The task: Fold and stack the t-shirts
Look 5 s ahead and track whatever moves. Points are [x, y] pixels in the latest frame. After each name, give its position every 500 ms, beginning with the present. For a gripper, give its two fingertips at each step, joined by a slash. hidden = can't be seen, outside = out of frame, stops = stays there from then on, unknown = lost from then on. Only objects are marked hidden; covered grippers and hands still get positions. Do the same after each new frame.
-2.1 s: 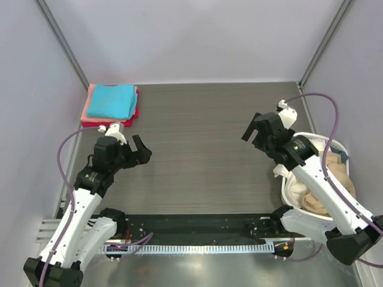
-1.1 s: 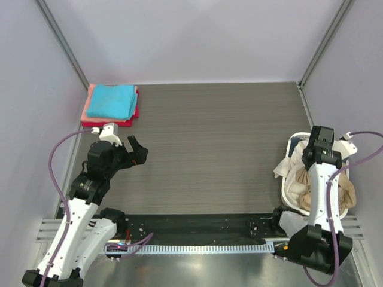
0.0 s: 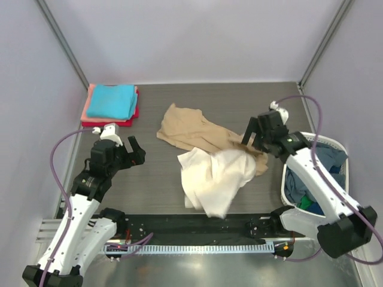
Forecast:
cream t-shirt: [215, 179] [217, 190] [228, 177] [290, 115] [329, 176] [312, 177] [312, 166] [316, 168] [317, 173] stops
robot's left gripper: [124, 156]/[144, 151] [124, 156]/[145, 152] [124, 156]/[145, 152] [124, 156]/[145, 152] [125, 156]/[145, 152] [126, 157]/[146, 153] [126, 157]/[147, 153] [128, 157]/[148, 153] [137, 151]/[156, 147] [162, 135]/[172, 131] [165, 139]/[169, 138]
robot's right gripper: [245, 140]/[266, 148] [216, 161]/[237, 163] [225, 172]/[225, 172] [344, 106]/[345, 106] [357, 128]/[358, 129] [325, 129]/[326, 130] [337, 119]/[337, 120] [331, 126]/[344, 149] [263, 111]/[282, 124] [234, 132]/[251, 137] [230, 142]/[238, 144]

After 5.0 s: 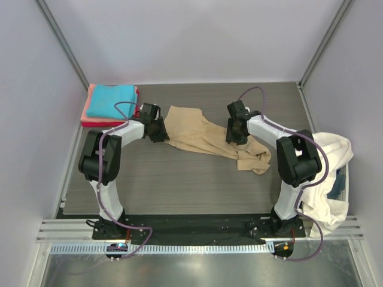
tan t-shirt: [211, 138] [211, 138] [213, 138] [218, 138] [214, 139] [214, 139] [214, 139] [210, 136] [192, 152] stops
robot's left gripper: [165, 140]/[169, 138] [166, 138]/[168, 137] [162, 150]/[162, 150] [144, 153]/[160, 145] [165, 108]/[180, 103] [168, 109]/[178, 106] [176, 108]/[176, 108] [145, 106]/[146, 106] [133, 154]/[152, 148] [163, 114]/[175, 110] [168, 107]/[176, 103]
robot's right gripper: [230, 142]/[238, 144] [235, 139]/[235, 139] [246, 130]/[246, 130] [286, 125]/[286, 125] [274, 128]/[274, 128] [271, 126]/[271, 126] [270, 127]/[270, 127] [275, 126]/[275, 126] [274, 130]/[274, 130] [267, 132]/[267, 132] [265, 131]/[265, 131]

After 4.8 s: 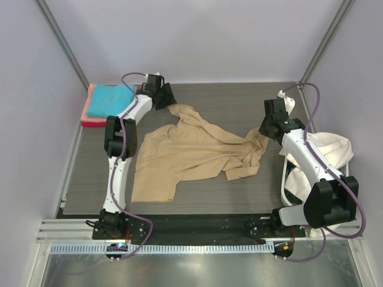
tan t-shirt: [191, 153] [191, 153] [192, 151] [196, 155] [200, 164] [202, 148] [197, 148] stops
robot's left gripper: [166, 106]/[176, 102] [173, 108]/[175, 107] [169, 100]/[169, 100] [101, 79]/[101, 79] [61, 75]/[61, 75] [138, 74]/[152, 68] [146, 103]/[164, 99] [163, 118]/[173, 113] [167, 107]/[175, 102] [168, 109]/[174, 105] [175, 99]/[175, 99]
robot's right gripper: [266, 131]/[266, 131] [265, 132]/[265, 132] [267, 124]/[267, 124] [322, 102]/[322, 102] [358, 93]/[358, 93] [258, 96]/[275, 102] [252, 100]/[271, 106] [224, 138]/[241, 140] [227, 148]/[242, 151] [224, 148]/[239, 150] [224, 148]/[238, 150]

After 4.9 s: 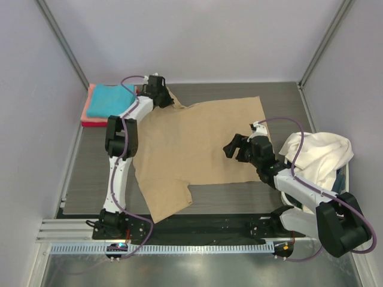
cream t-shirt: [319, 175] [319, 175] [319, 175] [319, 175] [319, 175] [319, 175] [324, 174] [330, 176] [333, 177] [331, 176] [329, 177]
white laundry basket: [315, 176] [315, 176] [315, 176] [315, 176] [315, 176] [315, 176] [321, 176] [327, 176] stops
robot's left gripper: [174, 102]/[174, 102] [185, 96]/[199, 90] [144, 138]/[164, 132] [151, 215]/[170, 214] [150, 220]/[165, 217] [157, 215]/[157, 215] [151, 196]/[151, 196] [148, 191]/[149, 191] [149, 191]/[149, 191] [150, 191]/[150, 191] [150, 185]/[150, 185]
robot's right gripper: [224, 148]/[239, 150] [224, 146]/[239, 149] [239, 135]/[257, 141] [249, 145]/[268, 153] [250, 148]/[269, 156] [253, 156]/[271, 164] [261, 165]/[275, 177] [274, 158]/[283, 174] [274, 164]/[281, 176] [273, 171]/[274, 172] [272, 177]/[272, 177]

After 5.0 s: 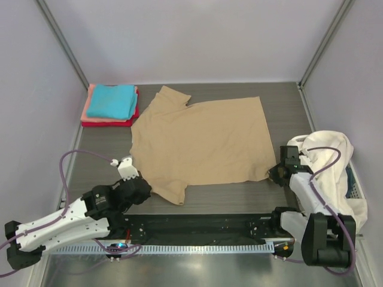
tan t-shirt: [199, 144] [199, 144] [199, 143] [199, 142] [199, 133] [198, 130] [197, 130] [197, 130] [197, 130] [198, 128] [198, 141]
robot's left gripper: [150, 186]/[150, 186] [149, 181]/[149, 180] [147, 182]/[147, 182] [145, 174]/[145, 174] [145, 144]/[145, 144] [146, 129]/[146, 129] [132, 130]/[148, 124] [137, 180]/[150, 170] [143, 166]/[146, 164] [134, 136]/[134, 136] [134, 169]/[135, 168]
robot's right gripper: [272, 176]/[272, 176] [268, 179]/[272, 185] [268, 176]/[269, 176] [271, 170]/[271, 170] [268, 148]/[268, 148] [266, 136]/[266, 136] [263, 127]/[275, 140] [261, 153]/[273, 164] [266, 150]/[267, 152] [273, 141]/[273, 141] [271, 165]/[271, 165]

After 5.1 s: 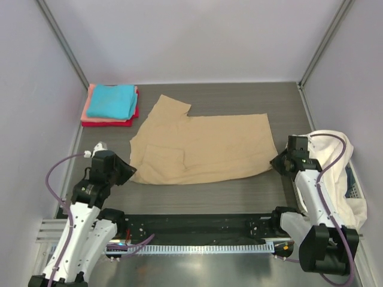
robot's left gripper: [133, 170]/[135, 169] [130, 164]/[143, 156] [152, 94]/[162, 91] [158, 96]/[165, 93] [165, 96]/[166, 96] [166, 100]/[166, 100] [167, 96]/[167, 96] [168, 100]/[168, 100] [168, 101]/[168, 100] [165, 98]/[165, 98] [157, 117]/[157, 117]
robot's right gripper: [272, 163]/[274, 166] [268, 148]/[279, 161] [257, 133]/[268, 142] [253, 138]/[265, 146] [254, 138]/[265, 146] [257, 117]/[268, 124] [264, 109]/[272, 114] [265, 114]/[270, 117] [266, 115]/[266, 115] [265, 116]/[265, 116] [268, 119]/[268, 119]

